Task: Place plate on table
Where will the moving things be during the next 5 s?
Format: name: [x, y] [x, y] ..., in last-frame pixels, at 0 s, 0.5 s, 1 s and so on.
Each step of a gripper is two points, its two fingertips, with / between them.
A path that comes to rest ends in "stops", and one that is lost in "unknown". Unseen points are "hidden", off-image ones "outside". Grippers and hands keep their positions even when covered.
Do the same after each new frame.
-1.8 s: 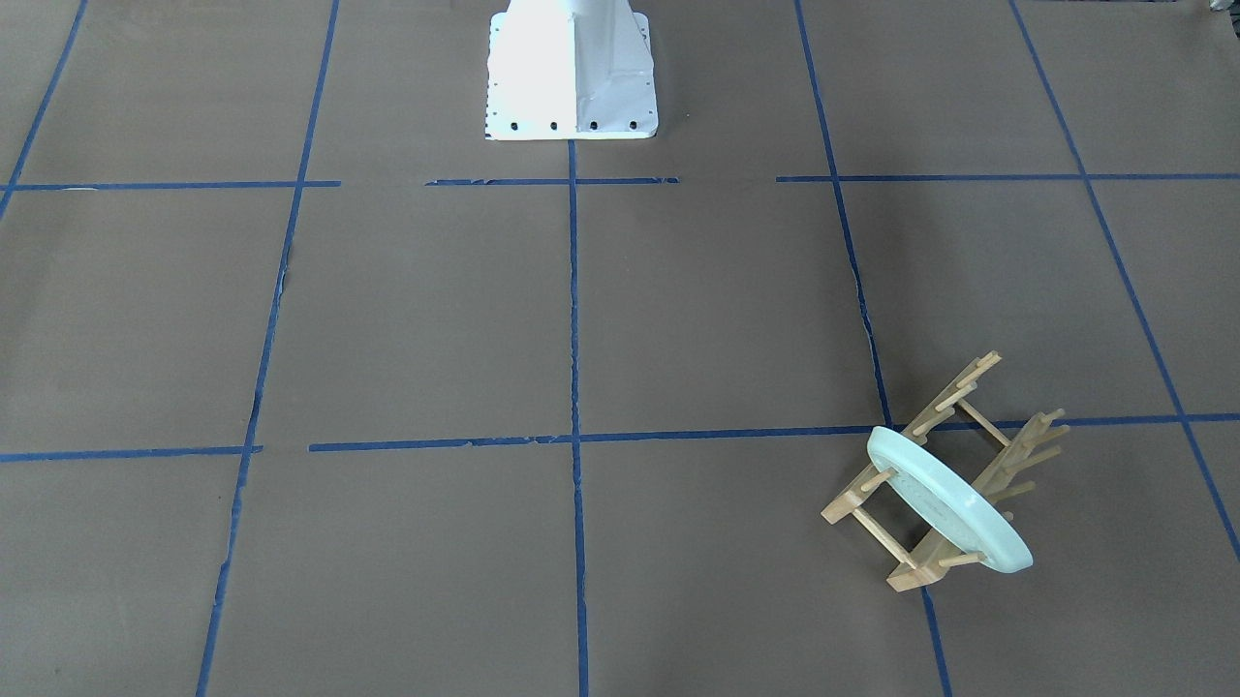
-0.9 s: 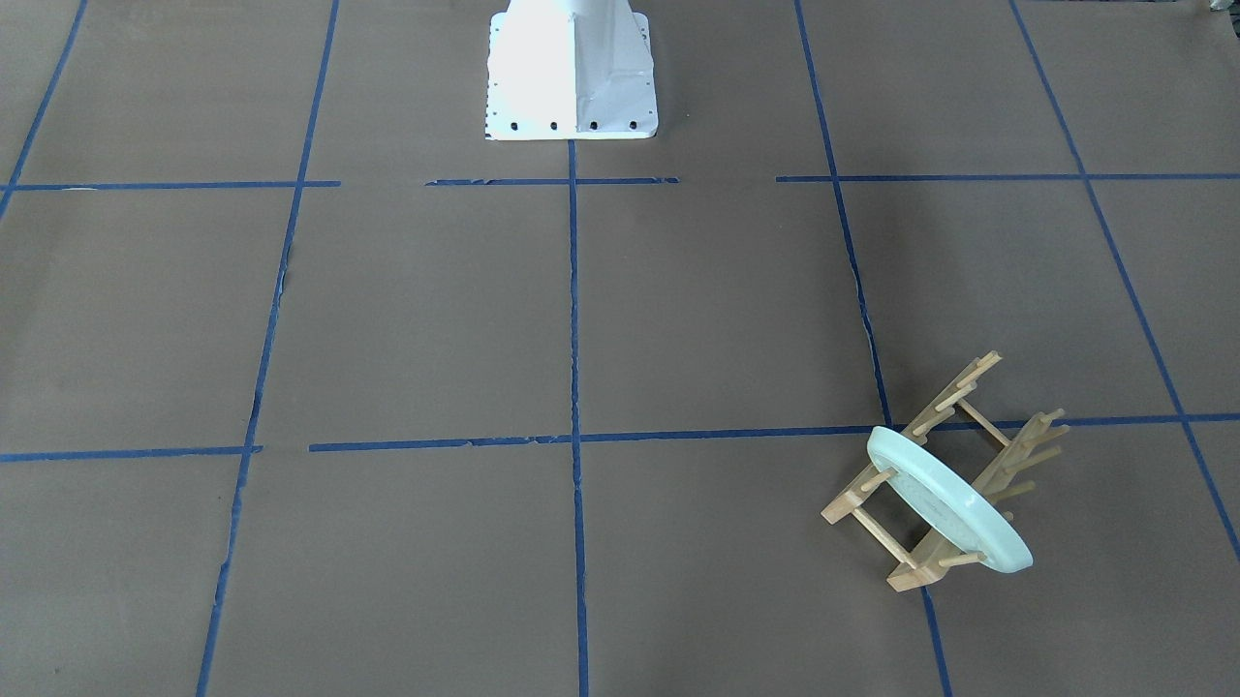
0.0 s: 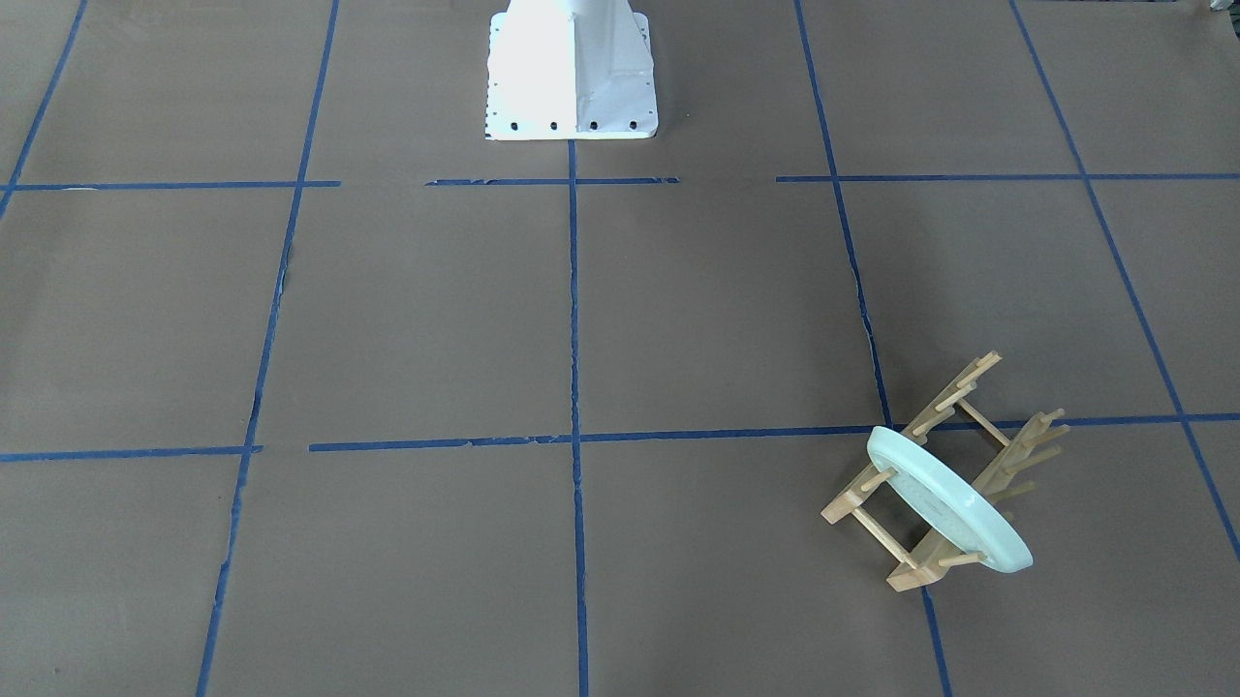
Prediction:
light blue plate: [949, 500] [949, 500] [949, 500] [949, 500] [949, 500] [949, 500] [949, 500] [949, 500] [961, 496] [978, 492] [992, 486]
robot's left gripper: outside outside [1237, 426]/[1217, 422] [1129, 423]/[1128, 420] [1029, 452]/[1036, 457] [1000, 483]/[1005, 494] [985, 495]/[989, 507] [982, 503]/[985, 513] [980, 510]/[982, 516] [984, 505]/[984, 506] [1032, 469]/[1033, 469]

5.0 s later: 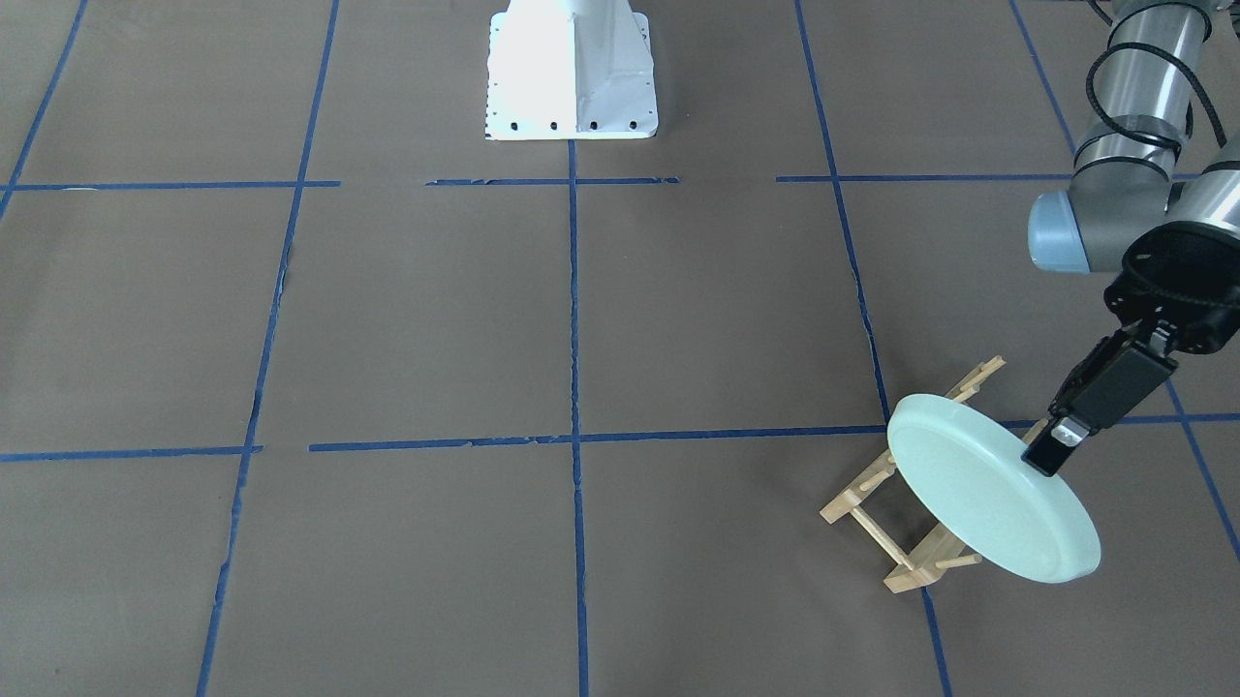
light blue plate: [994, 488] [909, 423] [824, 357] [742, 294] [729, 287] [716, 280] stops
robot's left gripper: [1031, 471]/[1031, 471] [1006, 393]/[1007, 394] [832, 366]/[831, 366] [707, 325]/[706, 326] [666, 300]/[665, 301] [711, 274]/[662, 300] [952, 334]/[869, 352] outside outside outside outside

